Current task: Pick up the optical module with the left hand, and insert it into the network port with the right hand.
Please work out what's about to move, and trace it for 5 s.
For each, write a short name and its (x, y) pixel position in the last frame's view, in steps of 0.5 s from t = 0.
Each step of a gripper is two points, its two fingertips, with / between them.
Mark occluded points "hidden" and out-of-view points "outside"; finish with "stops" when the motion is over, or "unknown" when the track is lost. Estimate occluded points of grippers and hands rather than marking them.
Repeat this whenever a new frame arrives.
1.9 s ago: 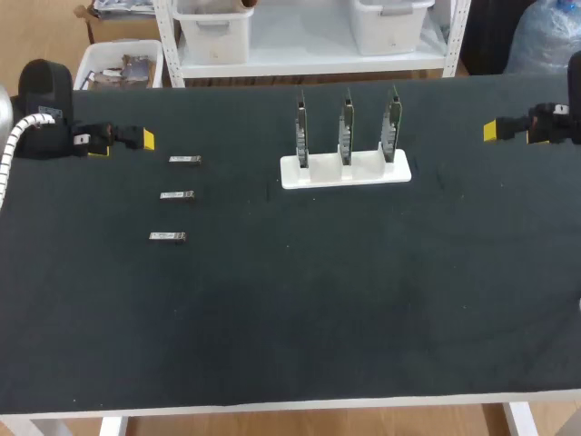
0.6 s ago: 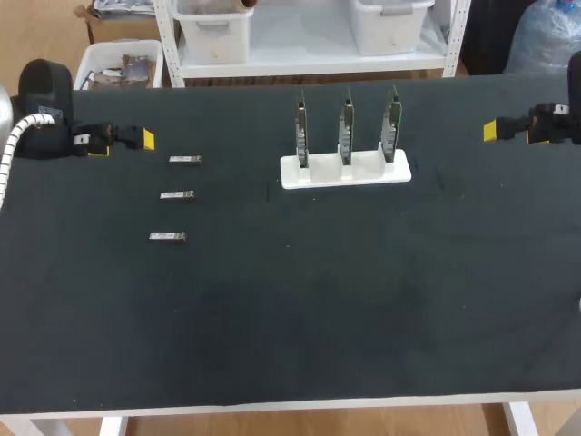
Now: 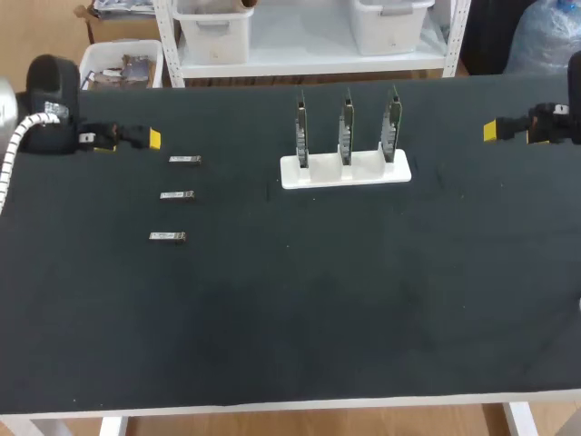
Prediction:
robot's left gripper: (113, 144)/(155, 143) (115, 143)/(155, 146) (122, 150)/(160, 171) (140, 165)/(174, 185) (140, 160)/(175, 181) (168, 166)/(188, 204) (155, 178)/(171, 213) (154, 187)/(173, 222) (168, 197)/(181, 235) (145, 212)/(156, 248) (144, 216)/(154, 252)

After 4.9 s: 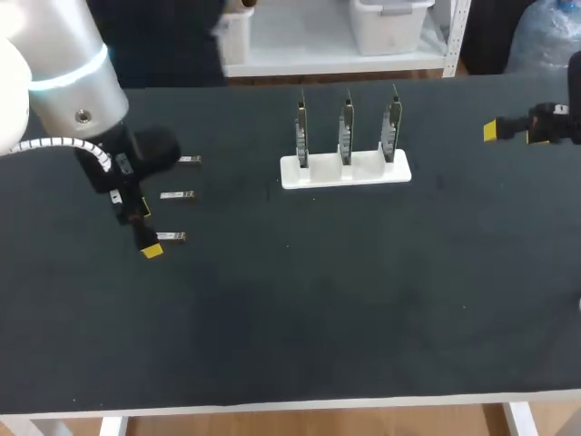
robot's left gripper: (143, 216)/(154, 252) (144, 216)/(154, 252) (156, 209)/(158, 249) (166, 220)/(163, 260) (165, 221)/(166, 260) (165, 221)/(166, 260) (153, 216)/(160, 256) stops

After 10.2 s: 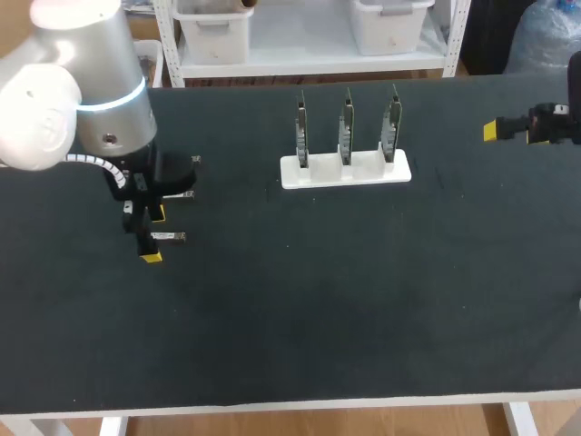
silver optical module: (168, 237) (168, 237) (168, 237) (168, 237) (168, 237) (168, 237) (168, 237) (168, 237) (169, 239) (177, 228) (196, 213)
robot's left gripper: (159, 221)/(155, 258) (159, 221)/(155, 258) (159, 221)/(155, 258) (160, 223)/(156, 260) (160, 222)/(156, 259) (160, 222)/(156, 259) (159, 225)/(155, 261) (159, 226)/(155, 258) (158, 239)/(157, 245) (161, 233)/(161, 238) (187, 204)/(187, 209)

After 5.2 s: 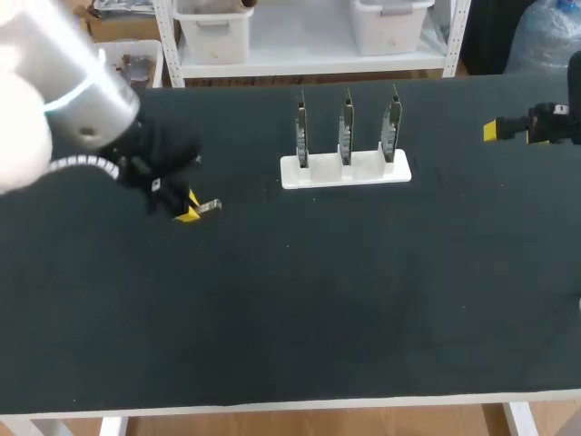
silver optical module: (206, 208) (211, 221) (212, 217) (219, 191) (224, 171) (225, 161) (226, 152) (227, 152) (227, 152) (179, 109) (211, 91)
robot's left gripper: (194, 211)/(194, 216) (200, 222)/(199, 228) (201, 221)/(200, 227) (206, 195)/(205, 201) (222, 167)/(222, 173) (222, 154)/(222, 161) (220, 157)/(220, 164) (220, 156)/(220, 163) (220, 156)/(220, 163) (171, 117)/(172, 124) (203, 99)/(204, 106)

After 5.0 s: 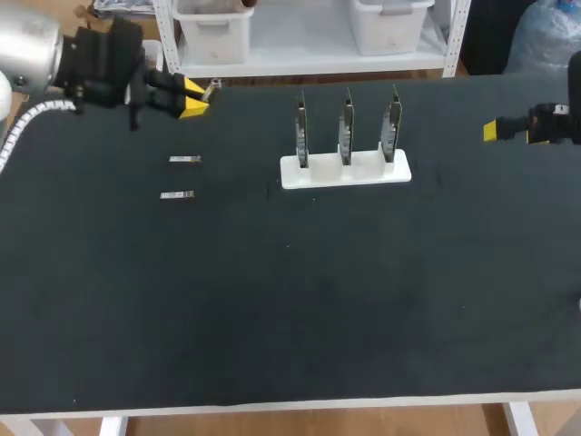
silver optical module: (211, 91) (227, 83) (237, 78) (252, 77) (285, 74) (312, 70) (316, 72) (320, 74) (318, 76) (316, 79) (314, 81)
robot's left gripper: (203, 99)/(204, 106) (225, 90)/(226, 97) (232, 84)/(232, 91) (240, 76)/(240, 84) (288, 82)/(288, 89) (309, 77)/(309, 84) (313, 86)/(313, 93) (318, 83)/(317, 89) (317, 82)/(317, 88) (312, 88)/(312, 94) (312, 89)/(312, 95)

